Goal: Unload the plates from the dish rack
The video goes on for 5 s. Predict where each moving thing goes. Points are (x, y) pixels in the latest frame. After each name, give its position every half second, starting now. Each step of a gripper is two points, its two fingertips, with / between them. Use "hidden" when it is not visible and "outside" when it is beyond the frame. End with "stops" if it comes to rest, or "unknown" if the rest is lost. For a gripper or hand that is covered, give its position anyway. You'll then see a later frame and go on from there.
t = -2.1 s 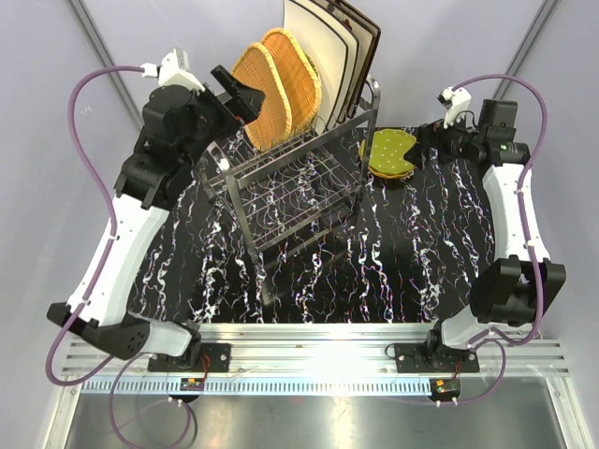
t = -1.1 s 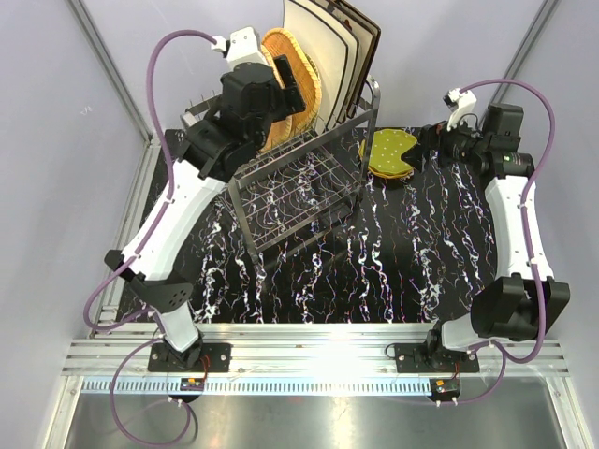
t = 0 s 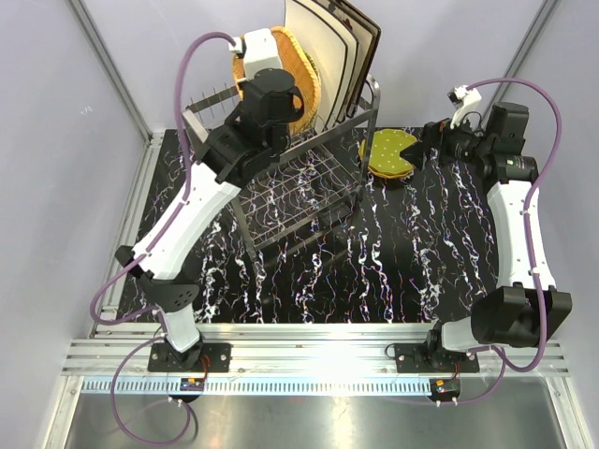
square wicker plate: (261, 88) (259, 68) (271, 75) (270, 85) (280, 109) (309, 155) (333, 203) (335, 218) (341, 205) (346, 204) (349, 206)
robot's left gripper: (272, 89)/(277, 88) (253, 52)/(256, 50) (268, 60)/(271, 59) (255, 67)/(259, 66) (264, 104)/(267, 105) (292, 159)/(294, 162) (329, 222)/(329, 226) (338, 240)/(337, 242) (348, 229)/(348, 232) (355, 228)/(354, 231) (355, 221)/(355, 237)
robot's right gripper: (401, 153)/(426, 142) (402, 152)/(426, 141) (401, 152)/(425, 141) (399, 150)/(422, 139) (398, 144)/(418, 135) (398, 142)/(416, 140) (398, 149)/(411, 161) (383, 178)/(393, 194) (371, 189)/(379, 205) (371, 196)/(373, 201) (371, 200)/(372, 202)

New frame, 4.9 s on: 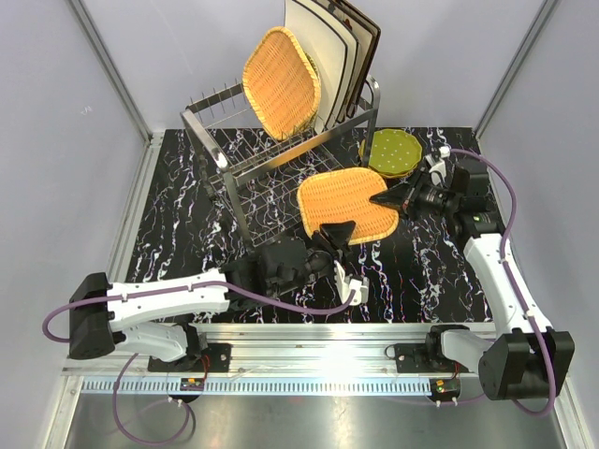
square wicker plate: (347, 206) (364, 206) (368, 214) (373, 221) (374, 231) stops
robot's left gripper: (355, 225)/(354, 235) (349, 215)/(356, 250) (330, 216)/(344, 252) (307, 213)/(331, 247) (290, 213)/(321, 241) (285, 215)/(318, 240) (276, 204)/(312, 227) (225, 179)/(264, 190) (189, 172)/(229, 173) (190, 184)/(227, 183) (194, 185)/(232, 185)
robot's right gripper: (371, 199)/(372, 201) (387, 198)/(387, 200) (394, 200)/(395, 201) (394, 208)/(395, 209) (392, 218)/(393, 219) (392, 215)/(394, 216) (394, 214)/(411, 219) (399, 170)/(424, 156) (324, 111)/(344, 94) (301, 105)/(323, 98) (303, 101)/(319, 97)

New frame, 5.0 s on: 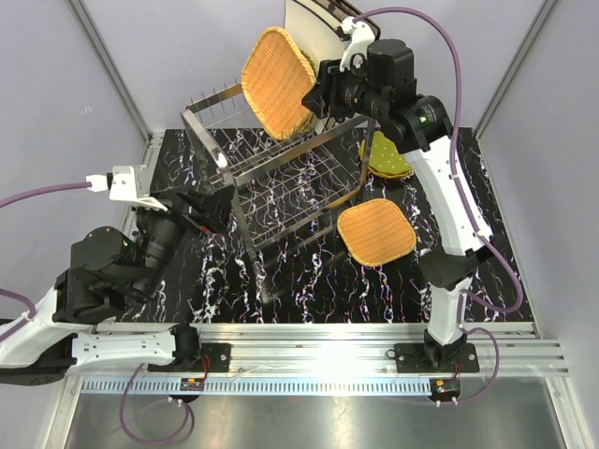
square wicker plate: (279, 83) (276, 83) (274, 78) (278, 71) (282, 68) (286, 63) (301, 66) (337, 94) (374, 142) (388, 195) (388, 212)
robot's left gripper: (194, 186)/(233, 186) (195, 186)/(234, 186) (195, 186)/(233, 186) (195, 186)/(233, 186) (195, 186)/(233, 186) (195, 185)/(233, 184) (195, 183)/(233, 183) (194, 182)/(232, 182) (197, 182)/(236, 183) (211, 176)/(252, 180) (218, 170)/(258, 173)
robot's right gripper: (303, 101)/(318, 97) (299, 100)/(306, 97) (299, 90)/(303, 89) (298, 59)/(301, 57) (296, 47)/(299, 45) (301, 34)/(305, 31) (313, 23)/(317, 20) (352, 37)/(356, 34) (400, 108)/(404, 106) (408, 160)/(411, 159) (402, 177)/(404, 177)

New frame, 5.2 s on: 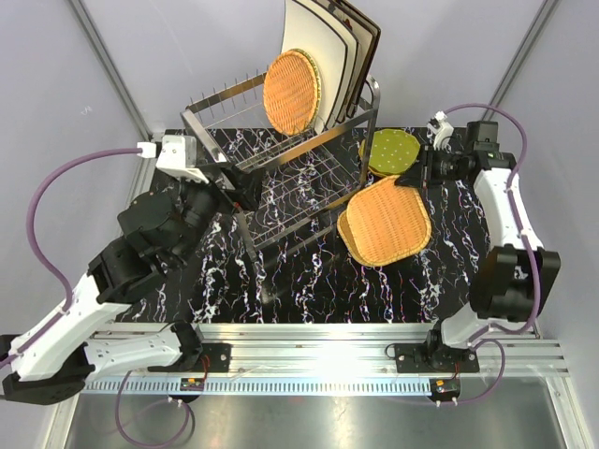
square wicker plate: (388, 220) (385, 221) (382, 224) (380, 227) (378, 231) stops
robot's left gripper: (224, 164)/(264, 167) (234, 153)/(274, 156) (239, 149)/(278, 151) (247, 143)/(286, 146) (253, 140)/(292, 144) (263, 118)/(302, 121) (285, 99)/(315, 97) (292, 107)/(316, 105) (295, 108)/(317, 108) (296, 107)/(313, 108) (300, 106)/(312, 107)
robot's right gripper: (396, 183)/(398, 183) (390, 185)/(391, 185) (386, 189)/(389, 189) (386, 193)/(399, 191) (373, 207)/(391, 198) (380, 191)/(402, 178) (378, 175)/(402, 161) (378, 182)/(402, 170) (377, 183)/(401, 172) (377, 183)/(401, 172) (379, 178)/(404, 164)

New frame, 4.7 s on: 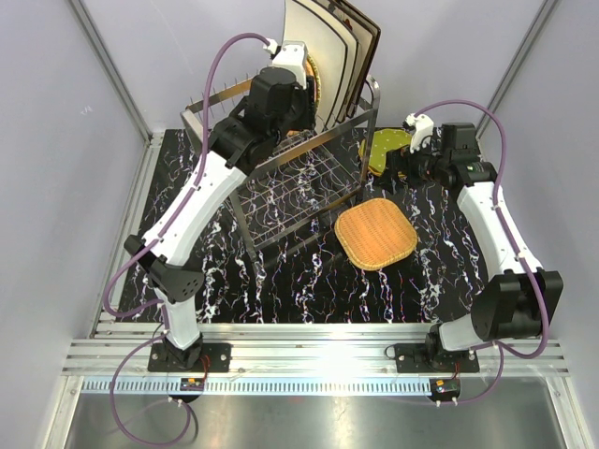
round orange wicker plate: (290, 93) (288, 93) (286, 92) (284, 92) (284, 92) (285, 92) (286, 92) (284, 90) (282, 88) (285, 80) (278, 65)
robot's left gripper: (299, 106)/(313, 107) (297, 112)/(308, 113) (295, 115)/(306, 115) (291, 118)/(301, 118) (292, 117)/(302, 117) (292, 117)/(303, 116) (281, 117)/(301, 116) (244, 127)/(271, 125) (204, 138)/(234, 135) (200, 150)/(230, 147) (201, 149)/(232, 146)
robot's right gripper: (377, 183)/(401, 172) (379, 166)/(403, 147) (361, 123)/(377, 111) (315, 107)/(330, 99) (298, 99)/(316, 92) (291, 95)/(308, 87) (301, 87)/(307, 85) (302, 84)/(306, 82) (295, 77)/(297, 75) (296, 58)/(298, 57) (295, 43)/(297, 42)

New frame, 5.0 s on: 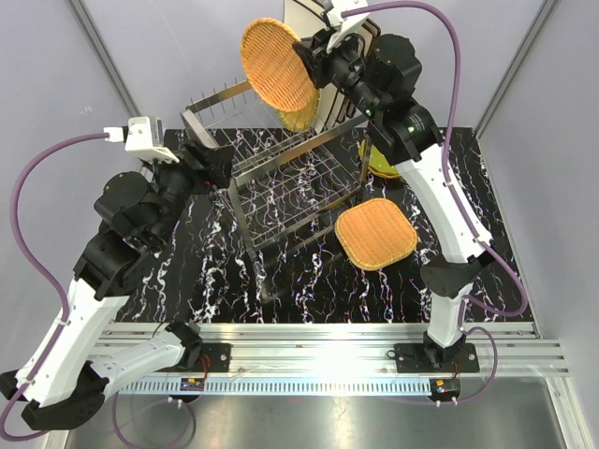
round orange wicker plate: (278, 65) (331, 76) (381, 126) (412, 164) (436, 179) (442, 184) (440, 189) (436, 193) (430, 196) stops
robot's left gripper: (201, 149)/(232, 146) (196, 150)/(230, 148) (202, 150)/(237, 149) (211, 152)/(244, 153) (210, 154)/(243, 157) (217, 153)/(250, 156) (223, 152)/(256, 154) (228, 152)/(261, 153) (228, 150)/(261, 152) (233, 141)/(266, 142) (247, 123)/(282, 123)
robot's right gripper: (295, 43)/(297, 42) (354, 48)/(356, 47) (408, 102)/(410, 101) (445, 143)/(447, 143) (466, 162)/(467, 163) (470, 169)/(471, 170) (465, 182)/(466, 183) (460, 184)/(461, 185) (450, 182)/(461, 191) (440, 185)/(459, 196) (448, 180)/(473, 185)

